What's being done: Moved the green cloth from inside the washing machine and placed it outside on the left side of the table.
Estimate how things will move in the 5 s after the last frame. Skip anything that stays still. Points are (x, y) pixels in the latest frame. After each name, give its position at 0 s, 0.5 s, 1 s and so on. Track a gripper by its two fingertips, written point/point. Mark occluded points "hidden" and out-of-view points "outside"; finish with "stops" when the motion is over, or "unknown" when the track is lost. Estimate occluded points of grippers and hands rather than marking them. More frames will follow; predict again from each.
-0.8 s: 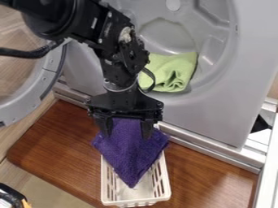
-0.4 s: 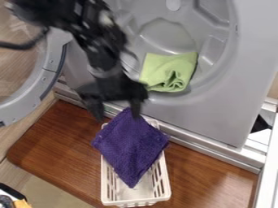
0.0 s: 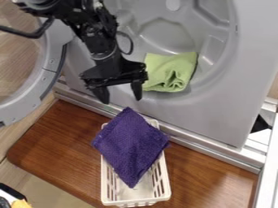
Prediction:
green cloth: (168, 72) (169, 73) (169, 73) (171, 72) (163, 73) (159, 86) (131, 95) (95, 109) (81, 132) (75, 145) (75, 140)
black robot gripper: (106, 104)/(139, 100) (122, 100)/(152, 96) (138, 96)/(165, 92) (151, 94)/(162, 93) (143, 90)/(151, 89) (139, 100)/(148, 99) (114, 106)/(124, 104) (84, 121)/(93, 119) (74, 147)/(83, 145) (69, 161)/(79, 159) (69, 161)/(88, 153)

